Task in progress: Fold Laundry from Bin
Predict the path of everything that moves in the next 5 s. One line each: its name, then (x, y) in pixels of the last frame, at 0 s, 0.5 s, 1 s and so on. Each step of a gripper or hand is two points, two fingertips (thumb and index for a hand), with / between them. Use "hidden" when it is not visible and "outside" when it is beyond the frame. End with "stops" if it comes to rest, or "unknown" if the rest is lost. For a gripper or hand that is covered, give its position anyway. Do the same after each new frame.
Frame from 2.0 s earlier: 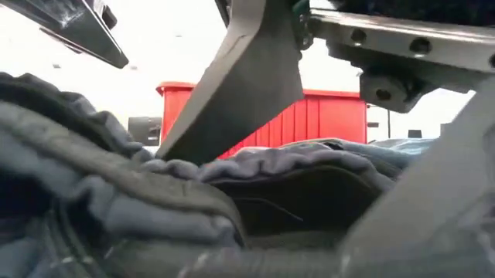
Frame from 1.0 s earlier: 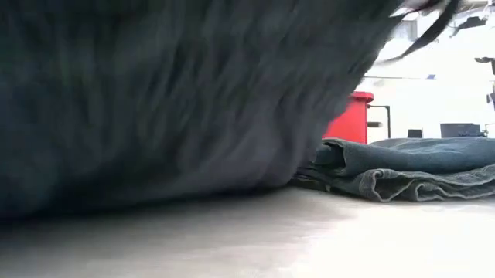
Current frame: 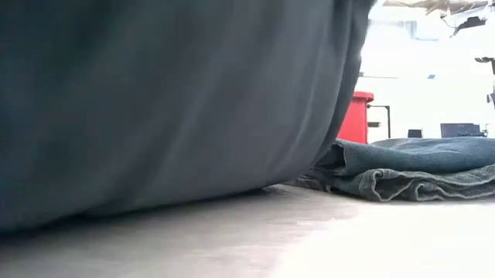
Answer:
dark gray drawstring pants: (162, 104) (135, 124) (130, 105) (146, 100) (158, 107) (161, 117) (167, 112) (170, 119) (172, 124) (161, 125) (160, 127)
robot's left gripper: (153, 28)/(144, 12) outside outside (137, 59)/(140, 55) (185, 130)/(188, 126) (198, 120)/(197, 105) outside outside outside outside outside
robot's right gripper: outside (204, 39)/(204, 44) (202, 4)/(200, 9) outside outside outside outside outside outside outside outside

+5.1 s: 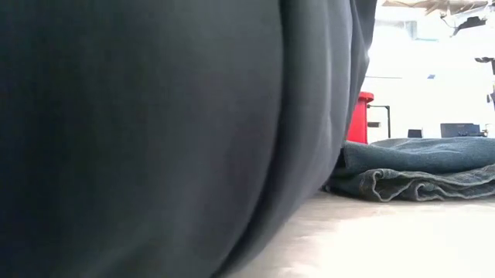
dark gray drawstring pants: (161, 127) (159, 120) (151, 151) (143, 170) (143, 170) (143, 170) (143, 170) (143, 170) (143, 167) (143, 160) (131, 166)
robot's left gripper: outside outside outside outside outside (149, 97)/(150, 98) (149, 111)/(150, 104) (129, 136)/(129, 125) (139, 106)/(139, 106) (149, 100)/(149, 100) (131, 128)/(130, 130)
robot's right gripper: outside outside (210, 65)/(211, 69) (215, 99)/(221, 116) (262, 90)/(268, 98) outside/(323, 19) outside/(401, 0) outside/(404, 24) outside/(403, 24) (397, 2)/(381, 35) outside/(383, 33)

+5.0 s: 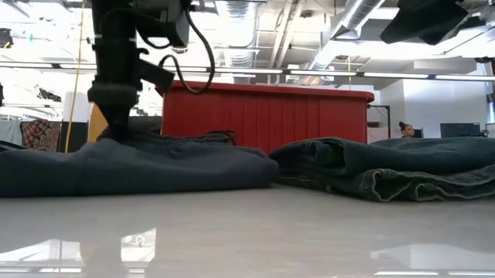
dark gray drawstring pants: (131, 166) (131, 166) (131, 166) (131, 166) (131, 166) (131, 166) (139, 167) (143, 166) (137, 160) (153, 158) (270, 188)
robot's left gripper: (131, 128)/(130, 130) (127, 88)/(129, 87) (70, 77)/(74, 64) (30, 136)/(51, 124) (51, 133)/(72, 117) (54, 154)/(75, 139) (82, 139)/(95, 126) (124, 166)/(138, 150) (151, 91)/(151, 91) (194, 33)/(194, 33) outside
robot's right gripper: outside/(383, 33) outside/(345, 14) outside/(338, 17) outside/(347, 9) outside/(344, 12) outside/(343, 13) outside/(342, 13) outside/(344, 12) outside/(347, 8) (321, 15)/(309, 47) outside/(379, 32)

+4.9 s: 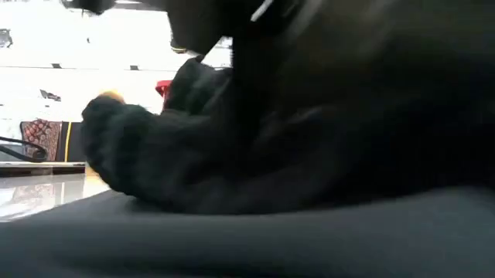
dark gray drawstring pants: (271, 189) (267, 185) (267, 185) (267, 185) (267, 185) (267, 185) (265, 185) (267, 185) (251, 185) (262, 83) (336, 54)
robot's left gripper: outside outside outside outside (127, 22)/outside (101, 113)/(110, 56) (117, 186)/(150, 131) (167, 176)/(204, 123) (215, 190)/(235, 167) (291, 21)/(294, 15) outside
robot's right gripper: outside/(361, 41) (420, 21)/(419, 63) (414, 86)/(425, 124) (416, 88)/(423, 128) (455, 83)/(464, 130) (425, 99)/(444, 139) (420, 101)/(438, 156) (391, 77)/(407, 147) (367, 98)/(375, 146) outside outside

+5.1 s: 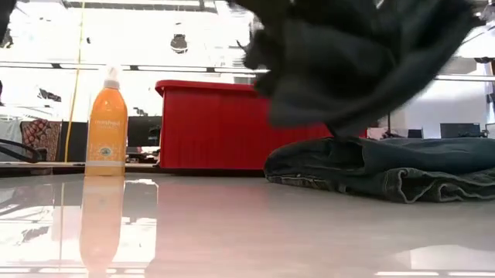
dark gray drawstring pants: (360, 58) (389, 97) (402, 116) (402, 116) (402, 120) (401, 126) stops
robot's left gripper: (343, 13)/(344, 11) (398, 96)/(401, 94) (366, 91)/(382, 78) (313, 45)/(327, 37) (328, 87)/(339, 82) (319, 133)/(329, 134) (306, 98)/(315, 103) (356, 102)/(366, 100) (358, 124)/(371, 123) (350, 125)/(362, 125) (350, 68)/(360, 65)
robot's right gripper: (363, 19)/(363, 22) (422, 117)/(422, 117) (444, 95)/(444, 98) (394, 20)/(395, 34) (369, 84)/(369, 84) (380, 100)/(380, 100) (445, 106)/(444, 106) (398, 63)/(398, 64) (337, 116)/(337, 116) (357, 149)/(358, 149) (352, 93)/(352, 93)

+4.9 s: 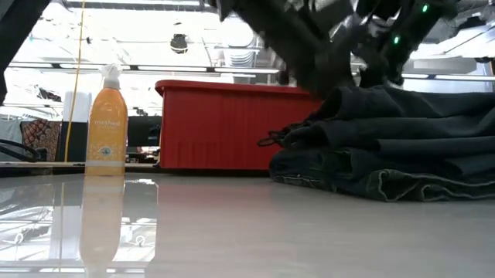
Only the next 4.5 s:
black garment: hidden hidden hidden hidden hidden (277, 58) (345, 39) (384, 23) (263, 60) (247, 147)
human hand: outside outside outside (377, 12)/(414, 62) (379, 24)/(405, 42) outside outside outside outside outside
robot's left gripper: (350, 94)/(361, 93) outside (195, 14)/(197, 17) (196, 13)/(196, 5) (200, 33)/(202, 27) (211, 42)/(213, 37) (245, 64)/(247, 56) (212, 25)/(209, 9) (170, 2)/outside (148, 31)/(139, 15)
robot's right gripper: (353, 107)/(353, 107) (322, 28)/(323, 29) (271, 85)/(277, 88) (277, 126)/(290, 130) (268, 139)/(273, 140) (282, 30)/(283, 30) outside outside outside (321, 47)/(322, 51)

